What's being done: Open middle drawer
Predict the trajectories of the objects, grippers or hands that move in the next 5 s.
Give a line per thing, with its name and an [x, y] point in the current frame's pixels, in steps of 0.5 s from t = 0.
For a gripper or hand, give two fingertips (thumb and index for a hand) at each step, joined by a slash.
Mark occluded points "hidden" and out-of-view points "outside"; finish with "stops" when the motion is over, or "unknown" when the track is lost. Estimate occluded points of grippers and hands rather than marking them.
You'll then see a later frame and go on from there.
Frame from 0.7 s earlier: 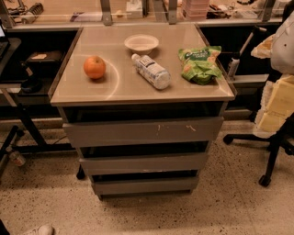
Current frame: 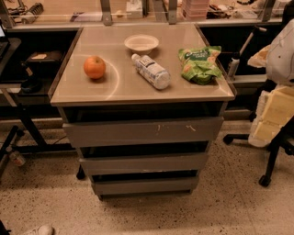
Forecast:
robot gripper: [256, 143]/[249, 63] [216, 174]/[212, 97] [184, 202]/[181, 131] [173, 208]/[173, 140] [156, 214]/[160, 155] [148, 215]/[155, 160] [148, 210]/[156, 160] [151, 201]/[160, 158] [154, 195]/[163, 156] [156, 190]/[164, 153] [157, 186]/[164, 151]
human hand: outside [0, 193]/[12, 180] outside [0, 195]/[5, 183] [4, 193]/[21, 176] outside outside [6, 201]/[21, 186] [9, 197]/[24, 182] [13, 194]/[29, 179] [18, 197]/[34, 183]

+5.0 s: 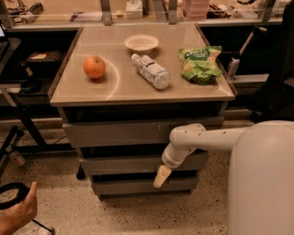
gray drawer: [143, 153] [143, 154] [144, 156] [144, 158] [143, 162] [144, 165] [144, 169] [145, 174] [146, 179] [146, 185] [146, 185]
robot gripper: [157, 186]/[164, 151] [155, 189]/[163, 155] [155, 193]/[162, 159] [155, 197]/[162, 162] [155, 201]/[162, 166] [156, 206]/[163, 169] [157, 212]/[165, 174] [160, 219]/[168, 180] [165, 230]/[172, 188] [173, 233]/[179, 196] [174, 233]/[180, 196]
human hand: [18, 197]/[34, 183] [11, 215]/[28, 202] [5, 228]/[19, 218] [0, 233]/[13, 229] outside outside outside outside outside outside outside

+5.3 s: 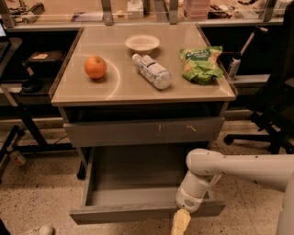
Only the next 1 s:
gray drawer: [146, 185] [146, 189] [146, 192]
robot gripper: [175, 233]/[180, 196] [181, 233]/[185, 201] [185, 233]/[188, 206]

